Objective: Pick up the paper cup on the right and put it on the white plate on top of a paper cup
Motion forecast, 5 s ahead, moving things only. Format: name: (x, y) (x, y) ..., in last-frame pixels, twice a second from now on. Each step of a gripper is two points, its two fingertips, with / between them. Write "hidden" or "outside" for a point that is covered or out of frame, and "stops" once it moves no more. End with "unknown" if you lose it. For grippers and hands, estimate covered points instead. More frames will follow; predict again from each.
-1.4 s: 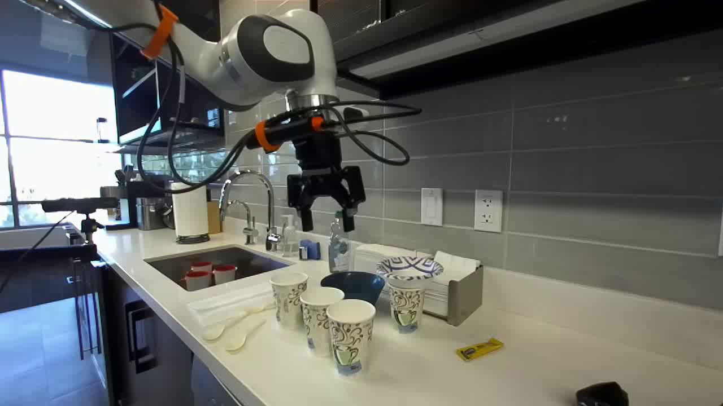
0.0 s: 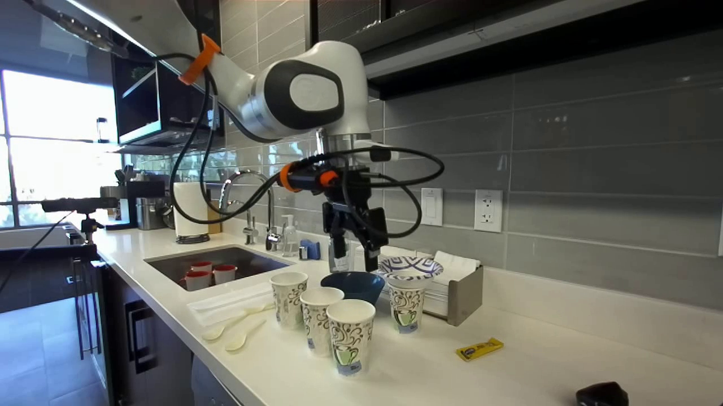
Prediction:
patterned paper cup: (351, 337) (351, 337) (351, 337) (351, 338) (354, 339) (358, 338) (362, 332) (369, 303) (373, 250) (376, 224) (387, 227)
gripper: (371, 270)/(343, 259) (381, 303)/(350, 287) (385, 327)/(349, 310) (380, 339)/(356, 327) (370, 335)/(367, 333) (378, 321)/(376, 321) (377, 322)/(376, 322) (388, 293)/(386, 292) (392, 223)/(391, 223) (378, 198)/(377, 198) (392, 207)/(391, 207)

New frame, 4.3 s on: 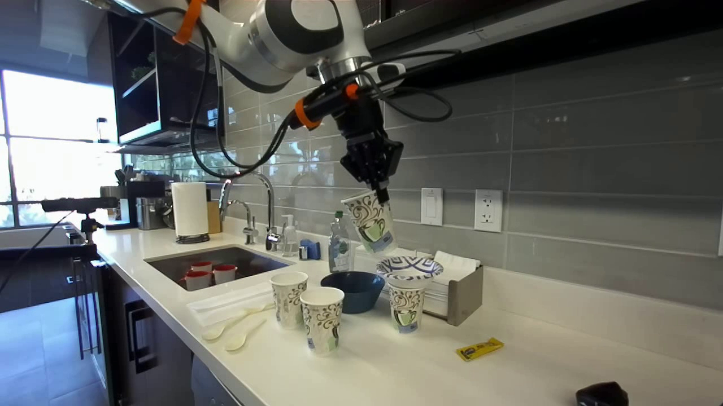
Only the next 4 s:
patterned paper cup: (371, 222) (381, 226) (393, 230) (406, 242) (406, 248) stops
gripper: (384, 202)/(383, 202) (381, 202)/(380, 202) (406, 214)/(405, 214) (418, 226)/(417, 225) (418, 233)/(417, 233) (415, 240)/(413, 240) (428, 238)/(411, 235) (439, 220)/(411, 215) (429, 220)/(402, 211)

